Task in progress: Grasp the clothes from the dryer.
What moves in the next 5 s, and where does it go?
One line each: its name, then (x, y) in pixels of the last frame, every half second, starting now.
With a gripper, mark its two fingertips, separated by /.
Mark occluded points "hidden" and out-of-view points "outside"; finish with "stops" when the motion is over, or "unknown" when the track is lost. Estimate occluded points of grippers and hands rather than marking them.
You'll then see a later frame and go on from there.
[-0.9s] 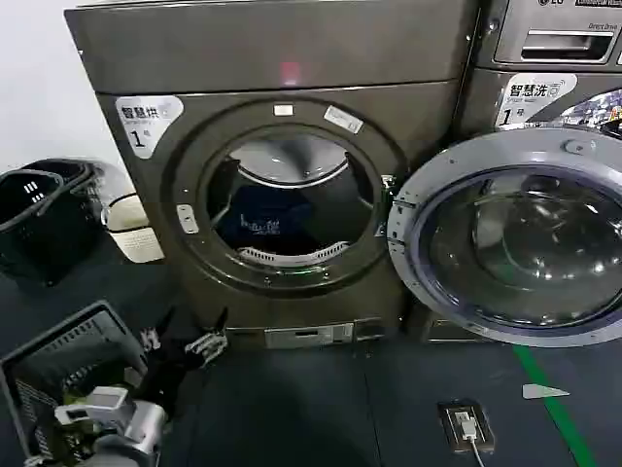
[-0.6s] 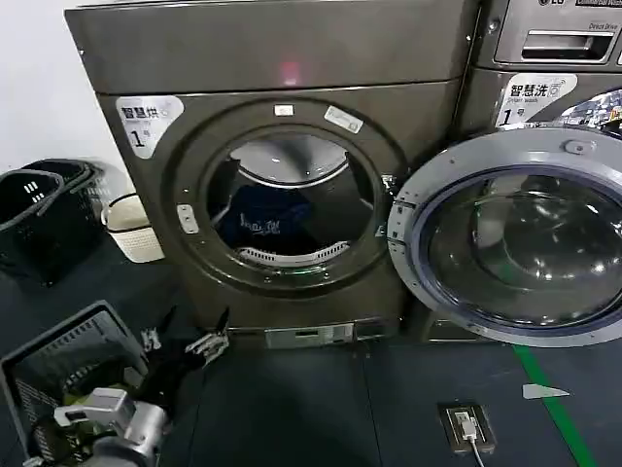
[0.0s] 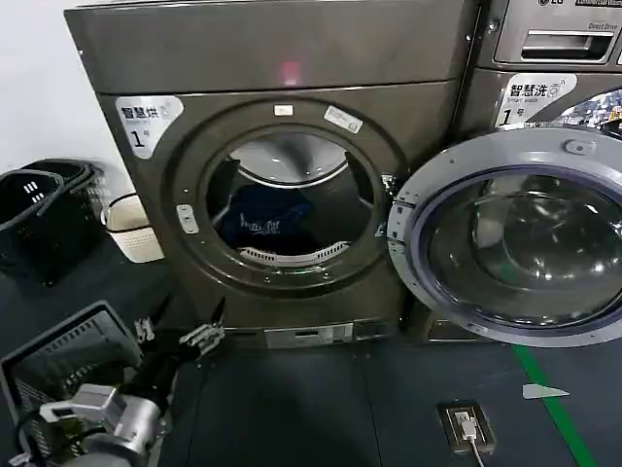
navy blue garment: (265, 219) (259, 219) (245, 219) (231, 220) (231, 224) (232, 234) (231, 250) (229, 272) (226, 295) (225, 304) (224, 306)
left gripper: (170, 294)/(224, 297) (171, 294)/(225, 296) (174, 294)/(228, 296) (176, 294)/(229, 297) (174, 290)/(227, 294) (176, 287)/(229, 291) (175, 293)/(228, 297) (177, 292)/(230, 296) (180, 291)/(232, 296) (183, 278)/(234, 283) (186, 257)/(236, 261)

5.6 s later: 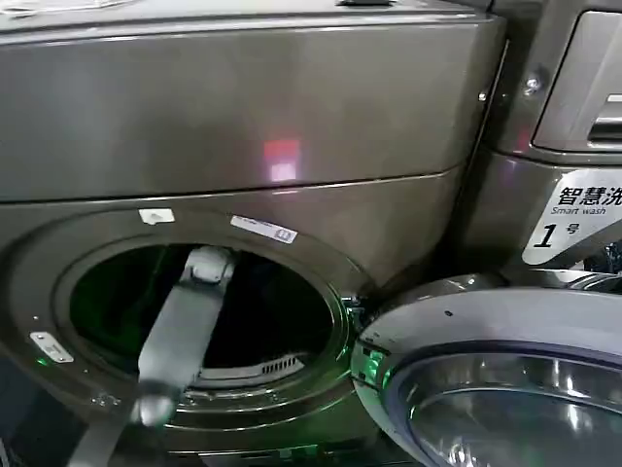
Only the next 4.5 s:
navy blue garment: (224, 307) (224, 307) (224, 307) (224, 307) (224, 307) (235, 304) (258, 298) (269, 297) (266, 301) (263, 302)
left gripper: (191, 232)/(238, 235) (214, 248)/(260, 254) (190, 273)/(233, 274) (193, 281)/(235, 285) (213, 281)/(227, 283) (234, 271)/(241, 272) (258, 251)/(265, 253) (252, 240)/(259, 242) (245, 251)/(252, 253) (242, 253)/(249, 255)

